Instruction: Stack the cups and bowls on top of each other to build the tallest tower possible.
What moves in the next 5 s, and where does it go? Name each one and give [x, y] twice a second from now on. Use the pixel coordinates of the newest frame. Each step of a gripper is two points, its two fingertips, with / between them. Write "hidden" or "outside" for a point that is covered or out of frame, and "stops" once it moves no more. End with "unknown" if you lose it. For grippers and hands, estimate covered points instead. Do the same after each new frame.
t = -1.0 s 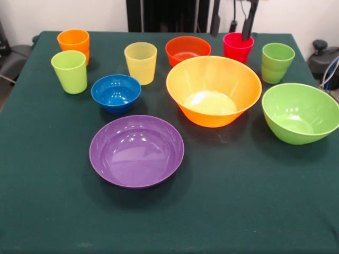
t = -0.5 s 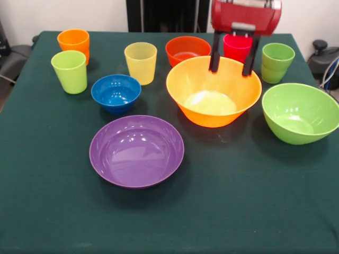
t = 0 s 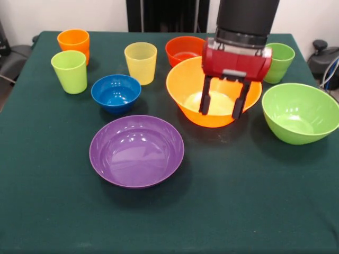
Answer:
shallow purple bowl: [137, 152] [137, 152] [137, 152] [138, 152] [143, 152] [146, 152] [149, 151] stops
robot gripper: [204, 114]/[236, 119] [189, 125]/[221, 131] [168, 139]/[201, 144] [152, 147]/[181, 152] [151, 151]/[179, 155] [153, 151]/[180, 155] [158, 149]/[186, 151] [162, 144]/[191, 146] [166, 142]/[195, 144] [172, 142]/[203, 143] [181, 143]/[211, 144]

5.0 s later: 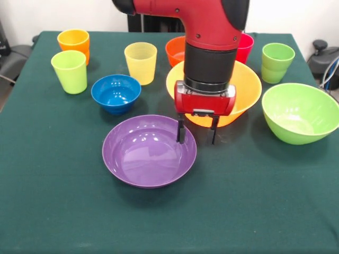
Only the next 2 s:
shallow purple bowl: [149, 151] [150, 151] [150, 153] [138, 156] [102, 154]
robot gripper: [181, 143]/[211, 144] [190, 149]/[217, 150] [181, 152]/[208, 155] [179, 154]/[188, 155] [144, 153]/[152, 154]

